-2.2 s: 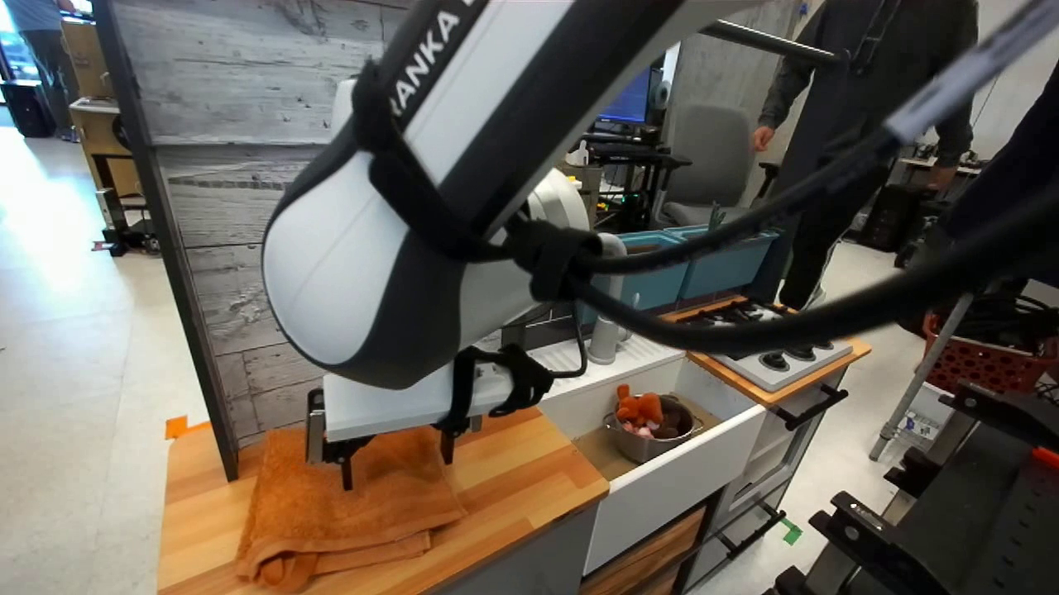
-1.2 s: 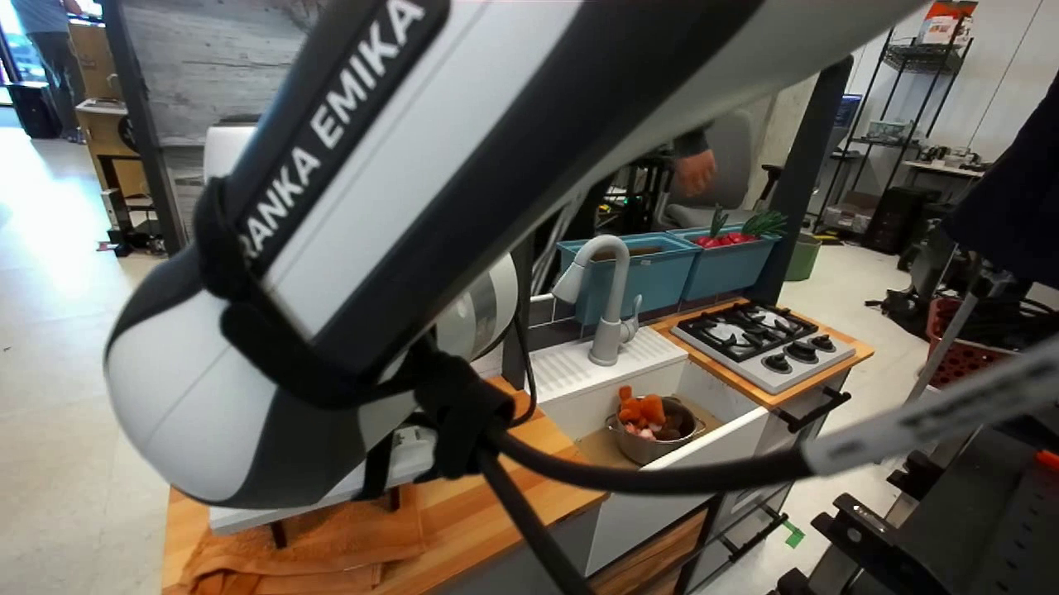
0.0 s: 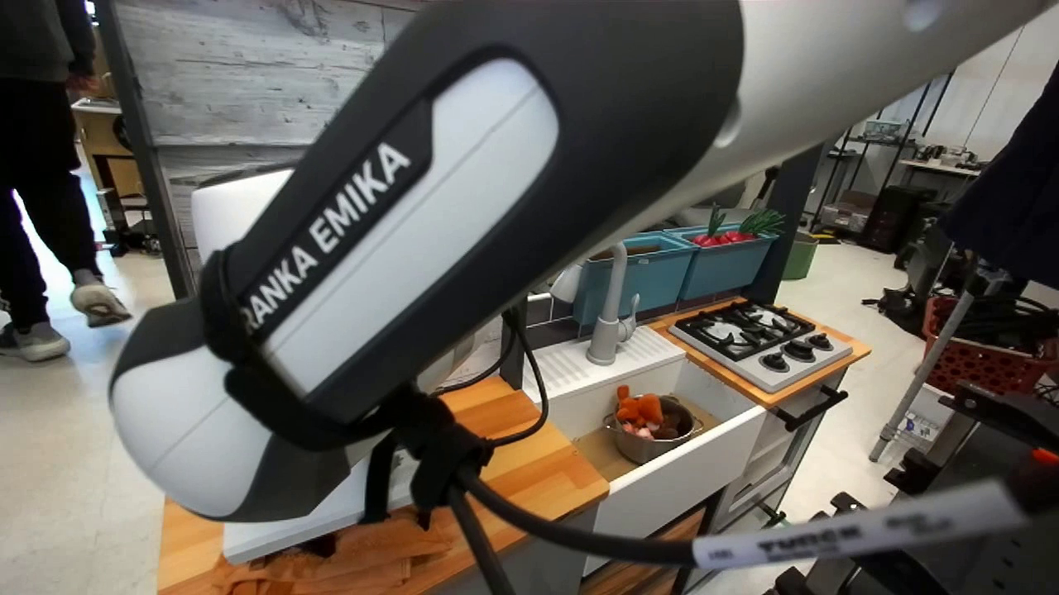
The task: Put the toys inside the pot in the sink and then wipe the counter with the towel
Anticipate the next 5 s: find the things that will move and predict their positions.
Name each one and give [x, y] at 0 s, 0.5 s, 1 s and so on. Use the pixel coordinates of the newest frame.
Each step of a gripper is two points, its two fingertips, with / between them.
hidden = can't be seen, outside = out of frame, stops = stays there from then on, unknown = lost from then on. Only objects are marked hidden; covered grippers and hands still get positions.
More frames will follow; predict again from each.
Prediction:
orange towel: [329, 554] [450, 472] [468, 474] [428, 526] [435, 522] hidden hidden [351, 535] [404, 496] [392, 512] [394, 529]
gripper: [426, 525]/[332, 561] [515, 480]/[440, 497] [548, 474]/[476, 496] [487, 537]/[401, 583] [539, 497]/[463, 533] [508, 476]/[434, 501] [358, 587]/outside [416, 557]/[320, 574] [491, 507]/[411, 516] [452, 538]/[362, 556] [481, 536]/[395, 550]

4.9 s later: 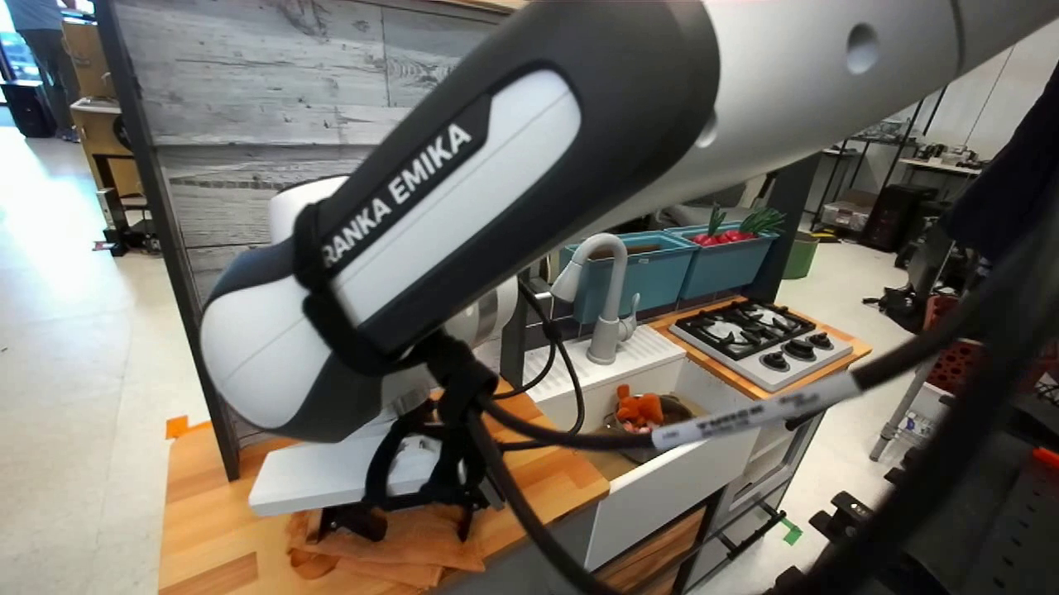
orange towel: [384, 535] [458, 485] [391, 526] [310, 577] [311, 572] [328, 580] [322, 583] [314, 577] [386, 526] [434, 507] [391, 558]
gripper: [468, 543]/[379, 559] [535, 496]/[460, 508] [488, 514]/[405, 548] outside outside outside [380, 593]/outside outside [451, 520]/[362, 519] [516, 469]/[446, 450] outside

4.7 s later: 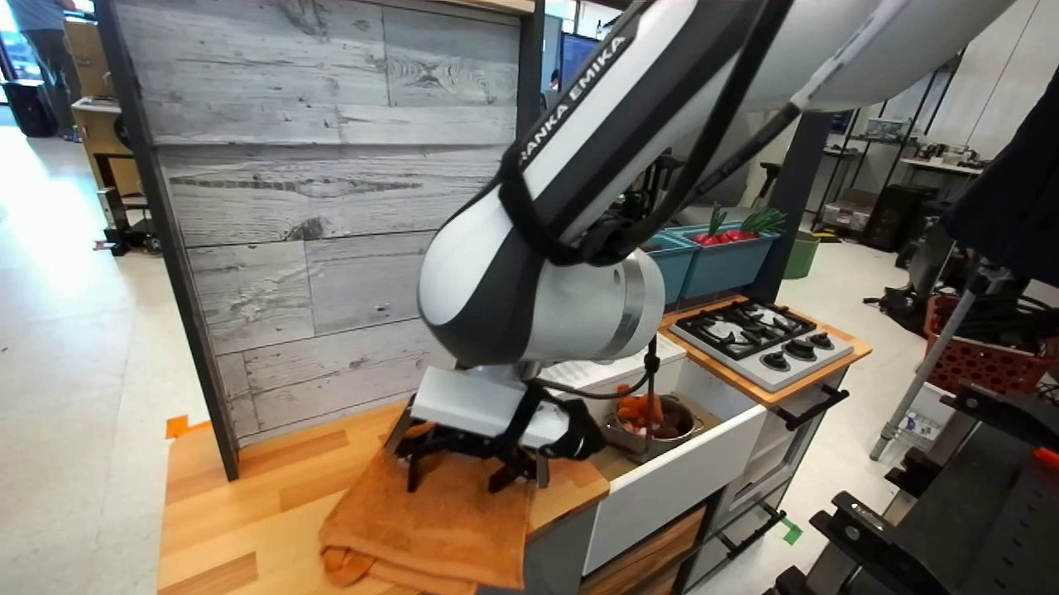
orange towel: [429, 519] [373, 578] [439, 519] [514, 452] [427, 498] [393, 506] [442, 468] [424, 489] [418, 509] [368, 528] [400, 497]
gripper: [492, 509]/[413, 493] outside [480, 523]/[398, 510] [567, 451]/[503, 433] [462, 519]/[377, 515] [463, 470]/[388, 464] [499, 450]/[429, 450] [471, 472]/[394, 480] [488, 479]/[409, 491] [425, 489]/[342, 508] [385, 509]/[293, 535]

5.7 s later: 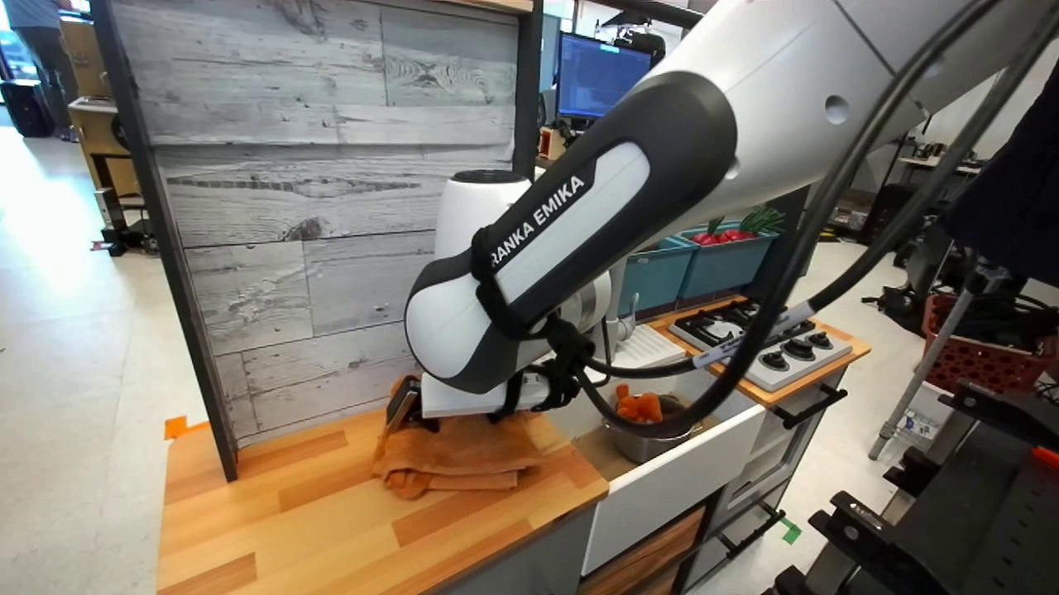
orange towel: [457, 446] [381, 519] [389, 521] [373, 535] [357, 550] [350, 558] [448, 479] [443, 482] [338, 559] [371, 540] [411, 501]
gripper: [496, 435]/[430, 443] [431, 490]/[349, 512] [447, 494]/[364, 512] [515, 443]/[448, 453] [456, 483]/[378, 509] [407, 525]/[315, 563] [502, 452]/[432, 468] [497, 450]/[427, 469] [383, 517]/[288, 546] [428, 503]/[343, 522] [470, 474]/[394, 487]

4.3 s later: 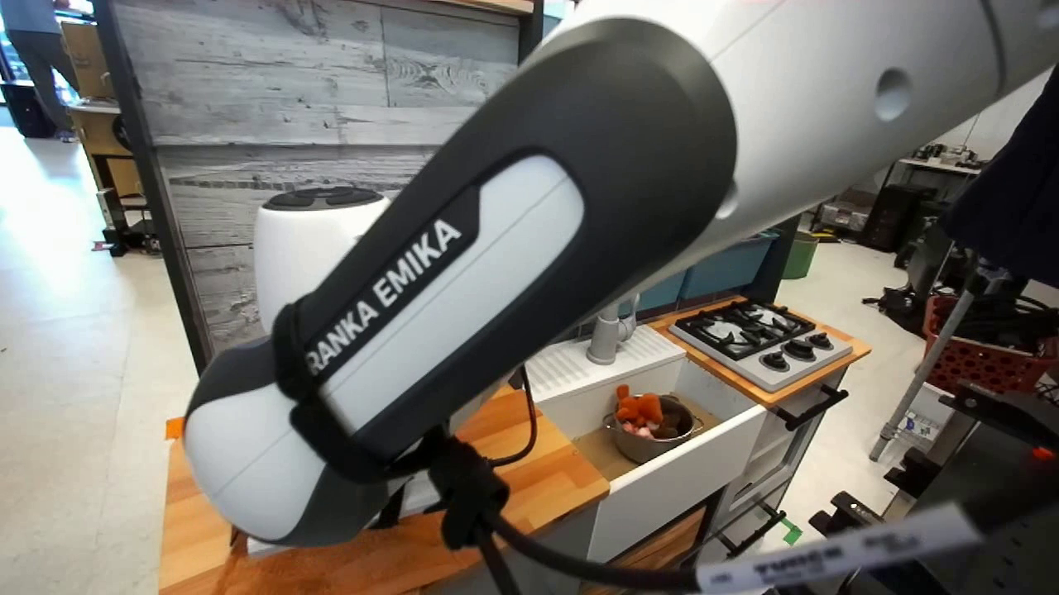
orange towel: [351, 559] [410, 502] [360, 552] [317, 582] [313, 582] [315, 576] [312, 574] [316, 582] [326, 585] [426, 500] [472, 461]
gripper: [399, 521]/[306, 549] [475, 470]/[400, 480] [417, 517]/[328, 547] [399, 541]/outside [403, 545]/outside [351, 542]/outside [378, 556]/outside [347, 573]/outside [348, 590]/outside [446, 476]/[360, 490] [501, 442]/[429, 438]

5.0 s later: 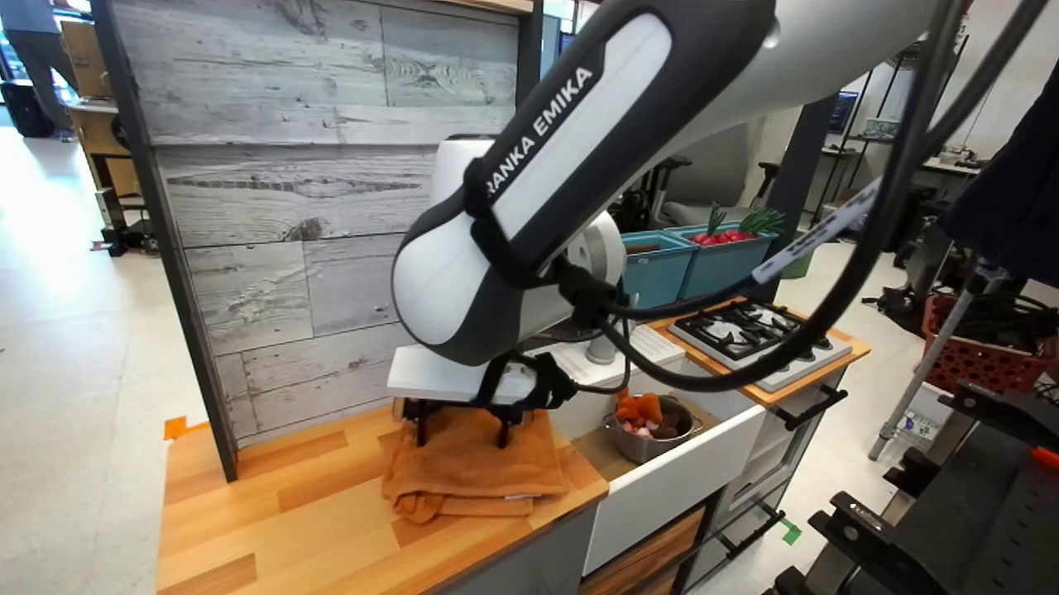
orange towel: [472, 461] hidden [419, 499] [443, 480] [462, 468] [479, 457] [481, 458] [461, 473] [440, 489] [429, 497] [429, 497]
gripper: [501, 442]/[429, 438] outside [431, 491]/[342, 496] [495, 443]/[422, 439] [390, 543]/[285, 560] [481, 462]/[404, 465] [483, 456]/[407, 460] [359, 538]/[252, 558] [439, 487]/[354, 494] [432, 448]/[332, 465] [395, 407]/[265, 426]

